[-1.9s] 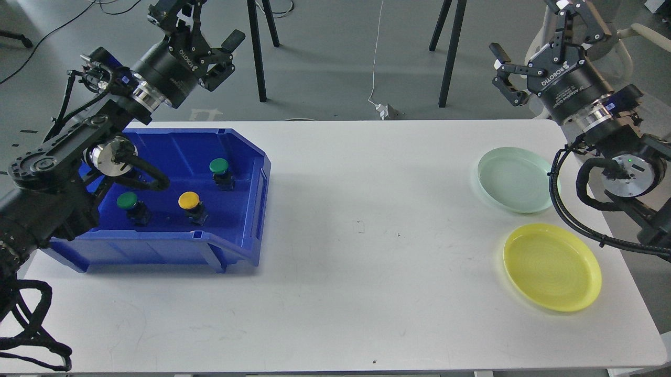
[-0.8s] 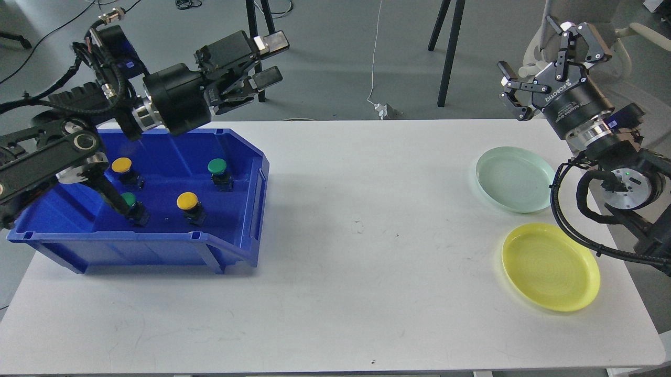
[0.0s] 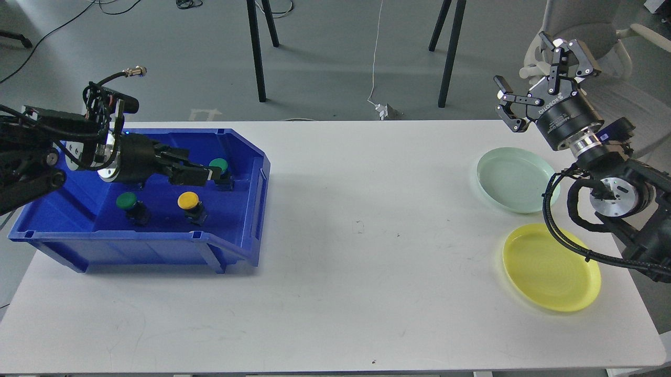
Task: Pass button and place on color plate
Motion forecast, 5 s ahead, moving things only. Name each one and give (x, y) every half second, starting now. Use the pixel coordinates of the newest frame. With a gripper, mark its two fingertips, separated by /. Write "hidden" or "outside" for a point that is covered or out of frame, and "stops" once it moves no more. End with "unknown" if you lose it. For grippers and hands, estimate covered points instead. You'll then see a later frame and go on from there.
yellow push button: (192, 207) (192, 207) (192, 207) (192, 207) (193, 207) (198, 197) (241, 102) (380, 79) (417, 87) (417, 95) (415, 94)
robot's left gripper: (215, 176)/(184, 161) (212, 194)/(183, 182) (202, 202)/(172, 190) (202, 206)/(178, 196) (196, 209)/(178, 202) (197, 203)/(192, 201) (219, 116)/(215, 115) (388, 55)/(387, 61) (408, 94)/(407, 100) (405, 92)/(404, 98) (403, 90)/(402, 96)
robot's right gripper: (543, 34)/(500, 75) (543, 40)/(500, 80) (542, 48)/(500, 87) (542, 50)/(500, 88) (542, 53)/(500, 92) (542, 57)/(501, 95) (551, 57)/(510, 94) (553, 28)/(512, 70) (483, 53)/(460, 98) (441, 73)/(420, 115) (427, 76)/(415, 99)

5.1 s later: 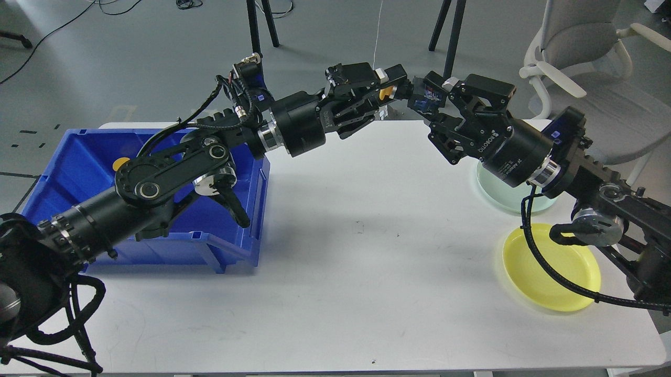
yellow push button: (414, 94) (412, 92) (413, 91) (432, 105) (503, 155) (560, 208) (571, 245) (553, 259) stops
robot's left gripper: (402, 90)/(401, 96) (402, 90)/(401, 97) (404, 82)/(400, 108) (401, 74)/(397, 107) (400, 75)/(396, 108) (400, 75)/(396, 109) (400, 75)/(397, 109) (400, 75)/(397, 109) (400, 75)/(397, 109) (363, 51)/(360, 86) (200, 59)/(181, 75)
robot's right gripper: (426, 77)/(415, 97) (423, 81)/(418, 90) (422, 80)/(418, 88) (441, 95)/(436, 102) (524, 156)/(522, 162) (566, 207)/(569, 210) (573, 241)/(579, 240) (548, 254)/(561, 251) (542, 255)/(573, 248) (513, 166)/(534, 177) (484, 87)/(472, 124)

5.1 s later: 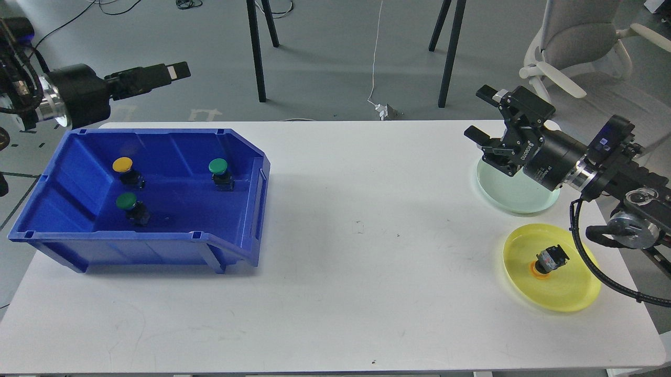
green push button: (133, 208) (133, 208) (133, 208) (133, 208) (134, 208) (137, 202) (162, 148) (187, 94) (252, 42) (314, 64) (377, 87)
robot's left gripper: (183, 78)/(158, 87) (142, 163)/(109, 153) (137, 190)/(103, 184) (139, 201)/(108, 196) (137, 205)/(114, 203) (134, 205)/(121, 203) (133, 203)/(124, 201) (157, 142)/(148, 142) (284, 41)/(284, 51) (369, 88)/(369, 99) (368, 88)/(368, 99)
robot's right gripper: (480, 90)/(468, 127) (479, 97)/(464, 134) (503, 87)/(475, 127) (504, 90)/(477, 131) (505, 93)/(478, 133) (504, 94)/(478, 135) (504, 95)/(478, 135) (503, 94)/(477, 134) (524, 69)/(491, 111) (486, 70)/(455, 113) (437, 76)/(409, 117)

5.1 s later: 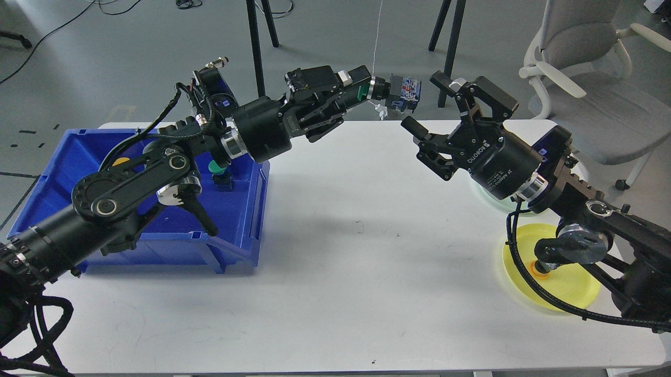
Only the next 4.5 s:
green push button: (391, 92) (390, 91) (389, 90) (390, 91) (436, 97) (529, 110) (529, 136) (530, 163) (522, 169) (521, 165)
robot's left gripper: (369, 88)/(369, 99) (369, 88)/(369, 99) (369, 87)/(369, 98) (365, 84)/(365, 112) (366, 82)/(367, 113) (364, 82)/(365, 113) (363, 81)/(364, 113) (363, 81)/(364, 113) (363, 81)/(364, 113) (290, 33)/(301, 72)
robot's right gripper: (426, 74)/(400, 116) (408, 75)/(391, 105) (401, 81)/(394, 93) (400, 82)/(394, 92) (439, 92)/(434, 101) (581, 125)/(579, 132) (546, 161)/(545, 169) (542, 159)/(542, 175) (542, 151)/(540, 175) (533, 41)/(499, 82)

